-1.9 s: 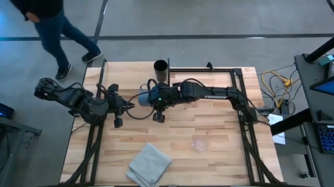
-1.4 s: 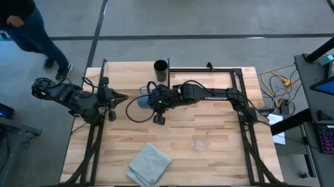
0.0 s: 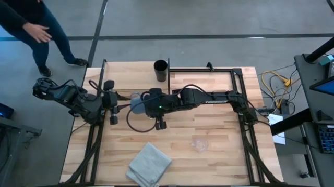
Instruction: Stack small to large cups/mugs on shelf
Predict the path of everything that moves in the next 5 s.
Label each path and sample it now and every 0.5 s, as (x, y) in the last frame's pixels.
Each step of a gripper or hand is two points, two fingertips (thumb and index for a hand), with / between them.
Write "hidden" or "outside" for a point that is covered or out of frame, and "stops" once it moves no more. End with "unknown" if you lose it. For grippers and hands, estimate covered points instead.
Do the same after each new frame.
blue mug: (138, 104) (149, 111) (159, 119) (169, 124) (178, 123) (186, 121) (190, 119) stops
hand on the left: (49, 28)/(52, 37) (48, 31)/(49, 38) (48, 33)/(47, 38) (45, 36)/(43, 40) (35, 42)/(34, 46) (29, 47)/(27, 50) (32, 47)/(30, 51) (30, 49)/(27, 53) (29, 49)/(27, 53) stops
hand on the right: outside outside outside (49, 3)/(52, 3) (45, 7)/(49, 6) (42, 9)/(46, 8) (41, 11)/(44, 10) (41, 12)/(45, 11) (42, 12)/(46, 11) (43, 11)/(46, 10) (43, 10)/(46, 8)
robot's right gripper: (147, 112)/(147, 112) (148, 118)/(148, 118) (170, 126)/(170, 126) (173, 131)/(173, 131) (179, 132)/(179, 131) (188, 129)/(188, 129) (191, 127)/(191, 127) (190, 127)/(190, 126) (192, 126)/(192, 125) (191, 125)/(191, 124) (183, 124)/(183, 124)

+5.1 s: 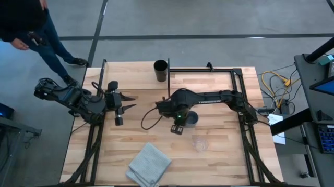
hand on the left: (28, 47)/(26, 50) (37, 39)/(35, 43) (37, 36)/(35, 41) (31, 38)/(29, 42) (34, 36)/(33, 40) (33, 36)/(32, 40) (31, 38)/(29, 42) (29, 42)/(28, 46) (49, 45)/(46, 50) (96, 30)/(97, 35) (140, 16)/(142, 24)
hand on the right: (43, 9)/(46, 8) (45, 3)/(49, 2) outside outside outside outside (46, 3)/(49, 2) (46, 7)/(50, 6) (59, 8)/(61, 7) outside outside
robot's left gripper: (135, 99)/(135, 103) (142, 109)/(143, 113) (157, 116)/(157, 119) (164, 108)/(164, 110) (177, 102)/(177, 102) (184, 100)/(184, 100) (184, 102)/(184, 102) (182, 110)/(182, 110) (180, 116)/(180, 116) (178, 118)/(178, 118) (178, 124)/(178, 124)
robot's right gripper: (181, 126)/(182, 125) (178, 132)/(178, 131) (180, 138)/(181, 137) (183, 142)/(183, 142) (190, 141)/(190, 141) (185, 142)/(185, 142) (187, 141)/(187, 141) (189, 143)/(189, 143) (189, 144)/(189, 144) (188, 142)/(188, 142) (185, 144)/(185, 144)

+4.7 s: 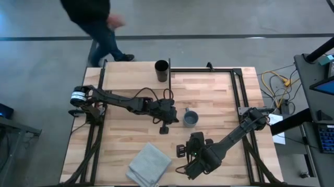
blue mug: (191, 118) (191, 118) (191, 118) (191, 118) (191, 118) (198, 118) (201, 117) stops
hand on the left: (121, 19)/(124, 25) (152, 14)/(155, 23) (179, 15)/(184, 28) outside outside outside (160, 5)/(159, 8) (166, 4)/(165, 7) (184, 5)/(182, 9) (204, 8)/(202, 11) (230, 9)/(227, 13)
robot's left gripper: (178, 121)/(178, 121) (179, 124)/(179, 124) (185, 120)/(185, 120) (180, 119)/(180, 119) (182, 120)/(182, 120) (192, 120)/(192, 120) (193, 119)/(193, 119) (193, 115)/(193, 115) (190, 110)/(190, 111) (192, 109)/(192, 114) (192, 104)/(192, 109)
robot's right gripper: (187, 142)/(187, 142) (185, 144)/(185, 144) (182, 146)/(182, 145) (185, 144)/(185, 144) (185, 144)/(185, 144) (185, 144)/(185, 144) (190, 147)/(190, 147) (191, 149)/(191, 149) (190, 150)/(190, 150) stops

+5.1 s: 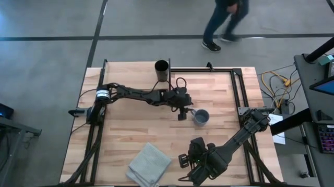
blue mug: (201, 117) (201, 117) (201, 117) (197, 118) (181, 109) (156, 93) (143, 80) (139, 75) stops
hand on the left: (236, 9)/(233, 13) (279, 3)/(276, 6) (315, 4)/(312, 7) outside outside outside outside outside outside outside outside
robot's left gripper: (193, 103)/(193, 108) (192, 106)/(192, 111) (193, 109)/(193, 114) (190, 116)/(190, 117) (175, 113)/(175, 114) (147, 96)/(147, 98) (128, 80)/(129, 81) (130, 76)/(131, 77) (129, 77)/(131, 79) (129, 74)/(131, 77) (127, 91)/(128, 94)
robot's right gripper: (189, 152)/(189, 152) (189, 152)/(189, 152) (189, 151)/(189, 151) (189, 151)/(189, 151) (190, 151)/(190, 151) (188, 148)/(188, 148) (188, 147)/(188, 147) (187, 147)/(187, 147) (187, 147)/(187, 147) (187, 147)/(187, 147) (190, 144)/(190, 144)

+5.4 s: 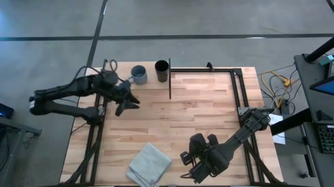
robot's left gripper: (139, 103)/(138, 107) (148, 111)/(148, 115) (150, 114)/(149, 118) (165, 130)/(164, 134) (181, 139)/(180, 143) (190, 143)/(189, 148) (190, 142)/(190, 146) (192, 141)/(192, 145) (193, 141)/(193, 145) (195, 143)/(195, 145) (192, 143)/(192, 143)
robot's right gripper: (191, 144)/(191, 144) (194, 150)/(195, 149) (197, 151)/(200, 149) (202, 157)/(205, 155) (207, 163)/(210, 162) stops

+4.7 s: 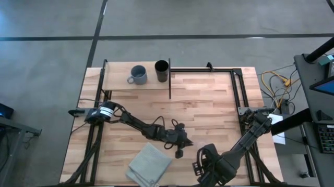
clear glass cup: (200, 145) (198, 142) (168, 121) (135, 99) (114, 83) (116, 80) (118, 77) (118, 75) (118, 74) (120, 73) (121, 72)
robot's left gripper: (193, 144)/(193, 144) (191, 141)/(191, 141) (161, 123)/(161, 124) (119, 96)/(119, 97) (105, 85)/(105, 85) (109, 81)/(110, 81) (111, 79)/(112, 80) (109, 78)/(109, 78) (112, 80)/(113, 80) (112, 81)/(112, 82) (110, 79)/(113, 81)

